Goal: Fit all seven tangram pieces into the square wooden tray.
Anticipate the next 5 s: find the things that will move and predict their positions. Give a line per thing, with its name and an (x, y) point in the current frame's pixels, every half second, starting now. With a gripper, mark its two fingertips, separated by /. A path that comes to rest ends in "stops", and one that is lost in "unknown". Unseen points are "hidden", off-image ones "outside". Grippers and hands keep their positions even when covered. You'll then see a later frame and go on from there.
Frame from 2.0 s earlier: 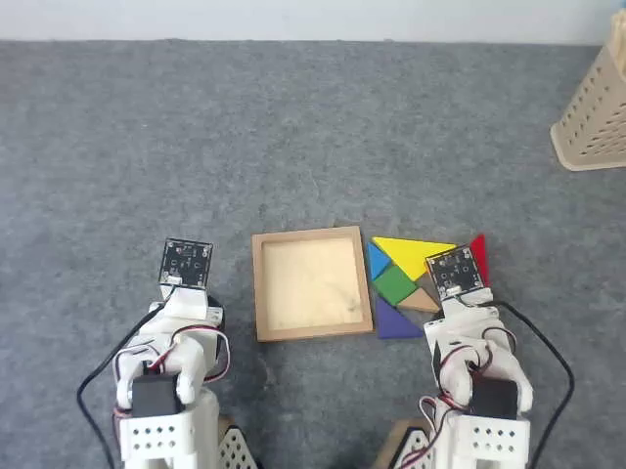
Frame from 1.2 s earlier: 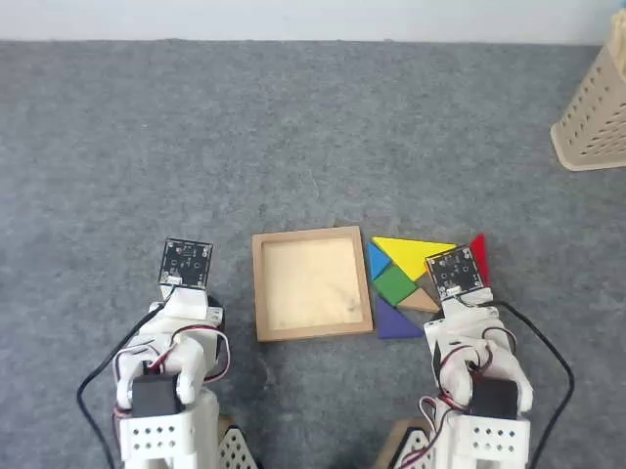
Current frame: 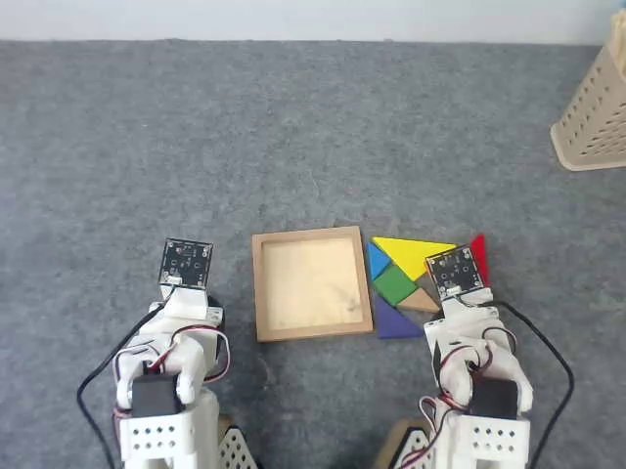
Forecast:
red large triangle: (472, 272) (472, 272) (473, 273) (475, 274) (476, 271) (476, 269) (473, 267) (470, 266) (471, 265) (471, 264) (460, 259)
right gripper: (443, 306)/(454, 303) (489, 303)/(501, 302) (469, 271)/(484, 268) (461, 261)/(484, 258) (464, 254)/(494, 255) (468, 246)/(505, 251) (456, 253)/(497, 252) (445, 259)/(488, 253) (444, 261)/(486, 253) (445, 261)/(486, 252) (435, 258)/(475, 248)

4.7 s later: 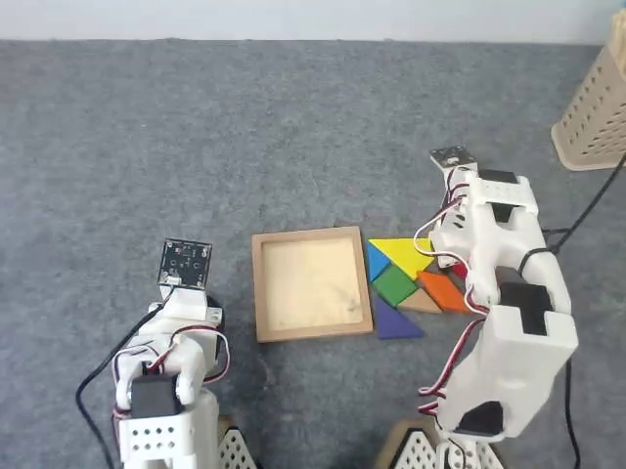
red large triangle: (471, 264) (453, 256) (434, 249) (365, 249) (322, 254) (312, 256) (310, 256) (308, 255) (310, 256) (314, 258) (315, 259)
right gripper: (446, 261)/(486, 252) (428, 256)/(468, 246) (410, 251)/(449, 239) (344, 259)/(374, 234) (312, 270)/(326, 234) (309, 266)/(320, 231) (314, 268)/(329, 237) (321, 272)/(341, 245) (350, 268)/(374, 244) (395, 260)/(422, 238) (407, 269)/(429, 235)

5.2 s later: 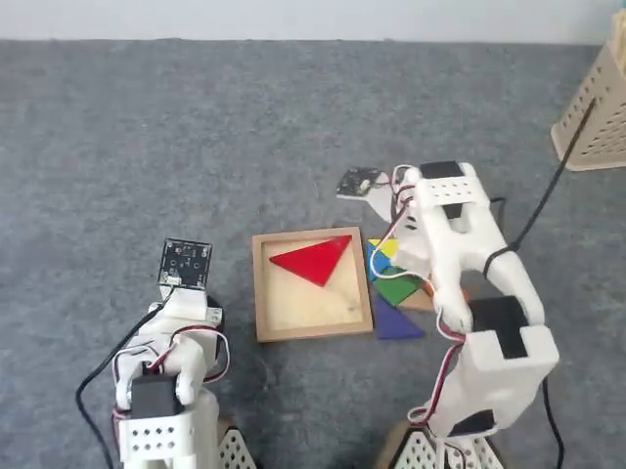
yellow large triangle: (410, 252) (407, 248) (407, 245) (416, 238) (424, 233) (364, 253) (318, 280) (307, 287) (308, 282) (312, 276) (315, 269)
right gripper: (408, 275)/(428, 234) (406, 269)/(424, 234) (406, 263)/(423, 231) (405, 256)/(430, 227) (403, 247)/(434, 223) (352, 270)/(372, 241) (323, 301)/(317, 266) (318, 302)/(302, 271) (321, 294)/(305, 263) (323, 281)/(314, 251) (324, 267)/(324, 240)

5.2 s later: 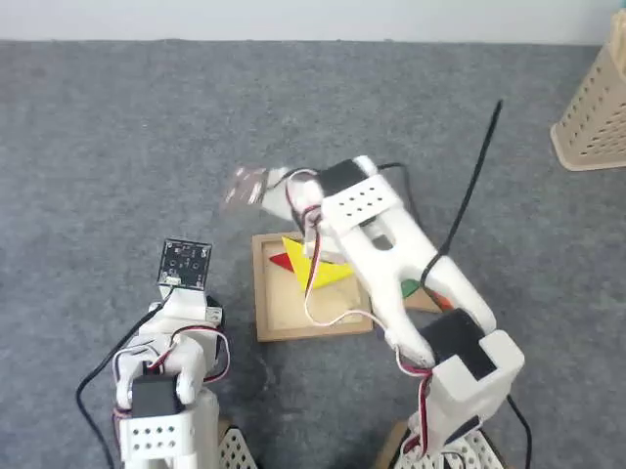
yellow large triangle: (314, 266) (314, 266) (308, 272) (313, 283) (313, 282) (307, 273) (304, 268) (308, 274) (317, 286) (310, 284) (296, 292)
right gripper: (322, 259)/(330, 236) (320, 244)/(333, 234) (296, 260)/(307, 248) (299, 276)/(308, 264) (302, 276)/(311, 265) (303, 263)/(313, 252) (304, 254)/(314, 243) (295, 273)/(304, 261) (307, 283)/(316, 272) (328, 286)/(338, 275) (316, 299)/(325, 287)

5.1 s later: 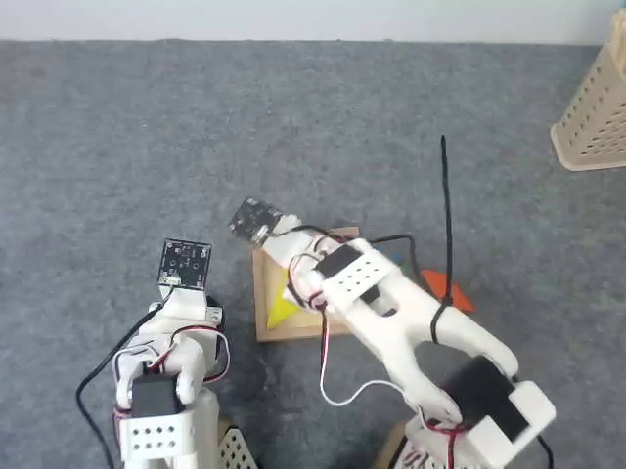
yellow large triangle: (292, 294) (285, 290) (282, 287) stops
orange parallelogram: (445, 292) (445, 292) (445, 292) (445, 292) (445, 292) hidden (445, 292) (446, 292) (442, 280) (409, 263) (346, 281)
right gripper: (312, 302)/(321, 290) (305, 307)/(312, 294) (307, 300)/(315, 288) (305, 296)/(314, 284) (337, 287)/(348, 277) (410, 283)/(425, 271) (434, 299)/(457, 278) (431, 300)/(456, 277) (428, 286)/(453, 269) (397, 266)/(423, 253) (334, 288)/(355, 268)

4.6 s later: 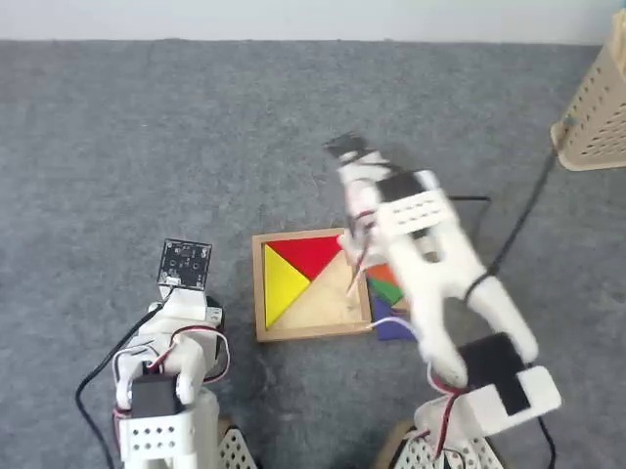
orange parallelogram: (385, 269) (336, 284) (337, 284) (331, 287) (320, 302) (312, 312) (313, 314) (307, 314) stops
right gripper: (373, 272)/(398, 256) (324, 292)/(344, 271) (326, 292)/(346, 271) (325, 300)/(339, 275) (317, 314)/(322, 287) (313, 323)/(313, 294) (322, 315)/(327, 292) (322, 312)/(327, 295) (318, 312)/(323, 298) (347, 303)/(354, 289) (396, 298)/(409, 283)

